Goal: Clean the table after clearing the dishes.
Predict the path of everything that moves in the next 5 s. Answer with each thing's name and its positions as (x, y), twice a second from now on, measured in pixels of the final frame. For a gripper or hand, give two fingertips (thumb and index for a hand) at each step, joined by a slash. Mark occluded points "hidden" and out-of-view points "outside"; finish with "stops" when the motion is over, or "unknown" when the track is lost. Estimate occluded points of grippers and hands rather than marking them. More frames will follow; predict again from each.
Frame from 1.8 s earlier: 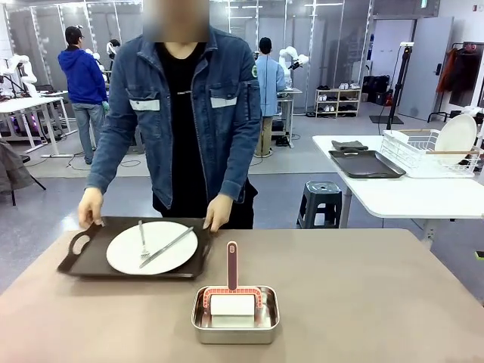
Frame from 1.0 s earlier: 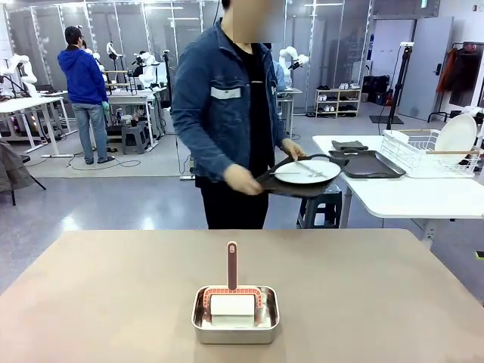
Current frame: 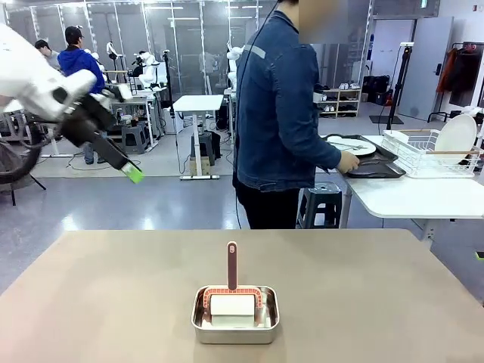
pink lint roller: (232, 289) (232, 289) (232, 289) (232, 289) (232, 289) (232, 289) (232, 289) (232, 290) (231, 287) (227, 270) (222, 253)
dark serving tray: (354, 152) (360, 159) (365, 163) stops
white plate: (349, 147) (356, 154) (361, 159) stops
metal fork: (345, 145) (354, 152) (360, 157) (361, 157) (361, 157) (361, 157) (358, 155) (362, 142) (364, 131) (362, 126) (359, 121)
metal table knife: (350, 149) (357, 154) (362, 159) stops
gray cloth: hidden hidden (349, 146) (349, 146) (349, 146) (345, 146) hidden hidden (361, 126) (359, 122) (356, 119)
hand on the left: (358, 161)/(355, 169) (362, 165)/(358, 172) (353, 175)/(349, 182) (335, 188)/(330, 194) (371, 160)/(367, 164) (363, 160)/(359, 163) (366, 154)/(361, 158) (363, 141)/(359, 147) (360, 129)/(358, 137) (359, 126)/(357, 133) (358, 122)/(356, 129)
hand on the right: outside outside outside (331, 143)/(336, 143) (340, 138)/(344, 138) outside outside outside outside outside (341, 112)/(347, 113)
robot's left gripper: (142, 182)/(142, 175) (159, 197)/(162, 187) (157, 196)/(159, 186) (204, 197)/(207, 186) (223, 214)/(228, 204) (231, 237)/(235, 228) (232, 259)/(236, 249) (232, 270)/(237, 262) (235, 276)/(238, 271) (234, 275)/(235, 272) (231, 252)/(232, 249)

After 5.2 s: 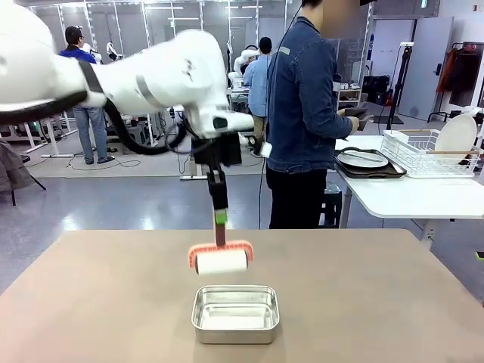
pink lint roller: (220, 246) (185, 234) (173, 247) (172, 249) (168, 258) (163, 268) (152, 274) (125, 277) (88, 281) (51, 285) (48, 261)
metal fork: (358, 119) (358, 122) (372, 121) (398, 128) (399, 132) (399, 137) stops
metal table knife: (362, 157) (362, 157) (362, 157) (362, 157) (362, 157) (362, 157) (357, 154) (349, 143) (349, 130) (350, 127) (339, 130)
gray cloth: (355, 118) (354, 123) (347, 123) (340, 124) hidden hidden hidden (342, 122) (349, 125) stops
hand on the left: (358, 121)/(356, 128) (358, 120)/(357, 128) (379, 118)/(377, 125) (398, 121)/(395, 129) (385, 134)/(381, 141) (372, 147)/(367, 152) (366, 149)/(361, 155) (363, 137)/(358, 144) (348, 126)/(346, 133) (350, 121)/(348, 129) (351, 120)/(349, 128)
robot's left gripper: (225, 227)/(225, 224) (172, 212)/(166, 212) (171, 221)/(165, 221) (165, 229)/(159, 231) (165, 246)/(159, 249) (159, 254)/(154, 258) (141, 261)/(137, 265) (107, 268)/(104, 273) (73, 269)/(69, 274) (33, 269)/(26, 274) (32, 249)/(25, 252)

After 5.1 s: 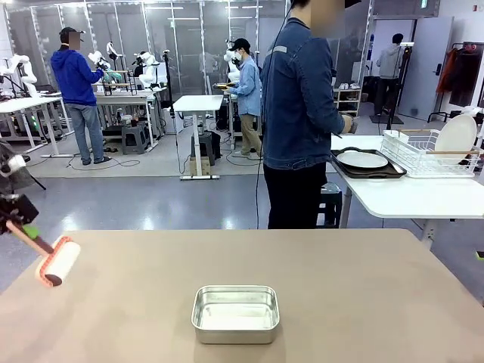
pink lint roller: (49, 255) (72, 228) (68, 229) (65, 228) (102, 216) (161, 196) (197, 227) (222, 253) (231, 271) (234, 281) (232, 285)
white plate: (362, 160) (362, 160) (362, 160) (362, 160) (362, 160) (362, 160) (361, 158) (356, 148) (358, 139) (363, 141) (360, 138)
metal table knife: (337, 131) (349, 135) (377, 113) (402, 114) (403, 126) (400, 134) stops
gray cloth: (346, 126) (344, 132) (338, 124) hidden hidden hidden hidden hidden (358, 131) (348, 133) (349, 132)
hand on the left: (351, 119)/(349, 128) (343, 129)/(340, 136) (378, 115)/(376, 122) (406, 111)/(404, 119) (406, 126)/(403, 135) (399, 147)/(394, 155) (373, 161)/(368, 167) (366, 148)/(361, 155) (361, 137)/(357, 144) stops
robot's left gripper: (34, 239)/(28, 242) (56, 208)/(50, 209) (53, 208)/(47, 210) (53, 208)/(47, 210) (82, 178)/(77, 177) (161, 178)/(160, 173) (199, 210)/(200, 205) (225, 239)/(226, 234) (234, 251)/(235, 247) (237, 265)/(238, 261) (232, 274)/(233, 270)

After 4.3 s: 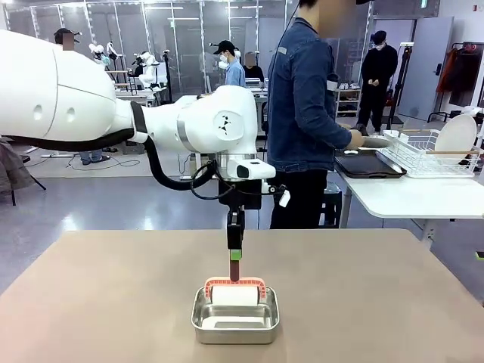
pink lint roller: (235, 279) (233, 283) (231, 287) stops
white plate: (364, 142) (361, 139) (358, 136) (366, 129) (417, 105) (435, 108) (444, 136) (444, 139) stops
gray cloth: (348, 133) (348, 133) (349, 132) (350, 132) (355, 135) (347, 136) (346, 151) (342, 153) (338, 151) (340, 144) (343, 146)
hand on the left: (364, 138)/(359, 145) (362, 136)/(358, 143) (361, 133)/(357, 140) (368, 128)/(363, 135) (406, 114)/(402, 121) (435, 108)/(433, 117) (451, 118)/(452, 127) (458, 120)/(462, 126) (431, 153)/(427, 162) (332, 191)/(325, 198) (329, 188)/(322, 194)
robot's left gripper: (238, 260)/(239, 256) (233, 273)/(234, 269) (232, 274)/(234, 266) (231, 272)/(235, 260) (230, 258)/(234, 245) (231, 263)/(235, 250) (231, 263)/(235, 250) (227, 238)/(228, 231) (124, 169)/(139, 187) outside/(5, 243) outside

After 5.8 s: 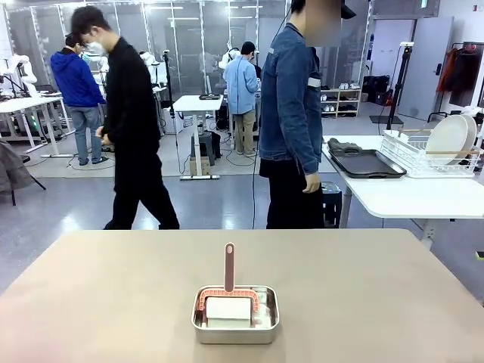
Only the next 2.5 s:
hand on the left: (318, 186)/(311, 192) (330, 183)/(324, 188) (291, 190)/(285, 195) (251, 197)/(246, 201) (218, 202)/(214, 206) (186, 205)/(183, 209)
hand on the right: outside outside outside (302, 186)/(306, 189) (286, 193)/(290, 198) (266, 202)/(269, 209)

